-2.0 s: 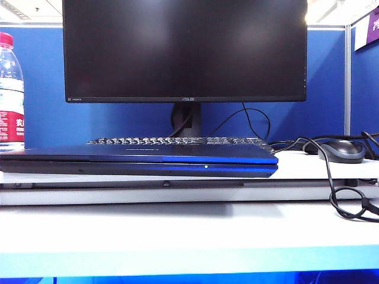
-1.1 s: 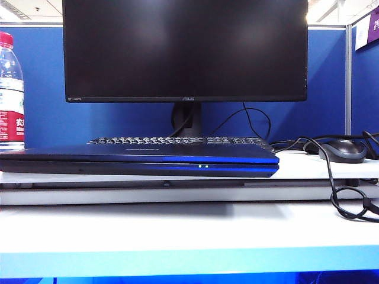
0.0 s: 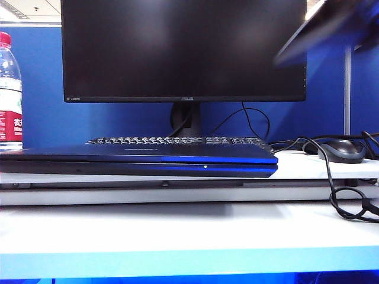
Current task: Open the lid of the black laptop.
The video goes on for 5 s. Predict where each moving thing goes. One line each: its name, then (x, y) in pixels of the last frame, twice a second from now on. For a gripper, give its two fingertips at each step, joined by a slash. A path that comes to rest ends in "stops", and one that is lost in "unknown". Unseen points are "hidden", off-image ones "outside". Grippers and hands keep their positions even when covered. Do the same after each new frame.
robot's left gripper: outside outside outside (24, 159)/(25, 159) (25, 150)/(26, 150) (28, 161)/(29, 161) (27, 159)/(29, 159) (28, 158)/(29, 158) (27, 159)/(29, 158) (25, 160)/(27, 159) (56, 163)/(57, 163)
robot's right gripper: (281, 53)/(281, 53) (217, 106)/(217, 106) (229, 135)/(229, 135) (233, 149)/(233, 149) (244, 147)/(244, 147) (238, 156)/(238, 156) (238, 161)/(238, 161) (245, 164)/(245, 164) (242, 168)/(242, 168) stops

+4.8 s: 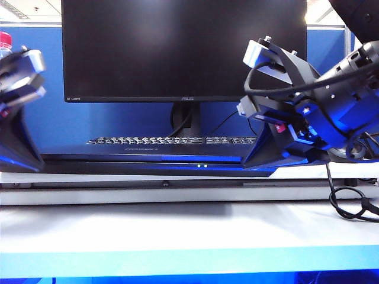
robot's left gripper: (46, 170)/(48, 170) (61, 156)/(63, 156) (57, 162)/(59, 161) (56, 175)/(58, 175) (58, 171)/(60, 171) (58, 157)/(59, 156) (51, 150)/(52, 149) (48, 158)/(49, 157) (46, 168)/(48, 168) (45, 163)/(46, 162) (47, 162)/(48, 162)

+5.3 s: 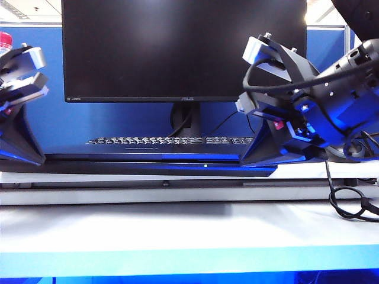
black laptop: (141, 160) (141, 160) (141, 159) (141, 155) (143, 144) (147, 128) (148, 116) (149, 108) (150, 104) (151, 100) (152, 98)
robot's left gripper: (48, 164)/(49, 164) (52, 165)/(54, 164) (53, 163)/(55, 162) (59, 150)/(60, 150) (65, 134)/(67, 133) (72, 115)/(73, 114) (78, 83)/(79, 83) (82, 68)/(83, 68) (85, 49)/(87, 49) (100, 45)/(101, 45) (100, 29)/(101, 29)
robot's right gripper: (240, 164)/(240, 164) (240, 164)/(240, 164) (239, 162)/(239, 162) (237, 154)/(237, 154) (231, 136)/(231, 136) (241, 117)/(241, 117) (229, 80)/(229, 80) (224, 62)/(224, 62) (222, 41)/(222, 41) (230, 29)/(230, 29) (227, 27)/(227, 27)

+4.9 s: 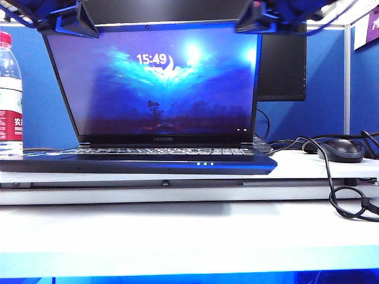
black laptop: (152, 98) (153, 98) (154, 98) (155, 99) (156, 100) (157, 101) (158, 105) stops
robot's left gripper: (101, 33)/(102, 33) (97, 17)/(98, 17) outside (107, 17)/(108, 17) (102, 44)/(103, 44) (107, 35)/(108, 34) (114, 38)/(115, 38) (119, 36)/(120, 36) (119, 34)/(120, 34) outside outside
robot's right gripper: (233, 28)/(233, 28) (211, 30)/(211, 30) (214, 39)/(214, 39) (211, 26)/(212, 26) (210, 26)/(210, 26) (215, 30)/(215, 30) (212, 34)/(212, 34) (214, 38)/(214, 38) (210, 43)/(210, 43) outside outside

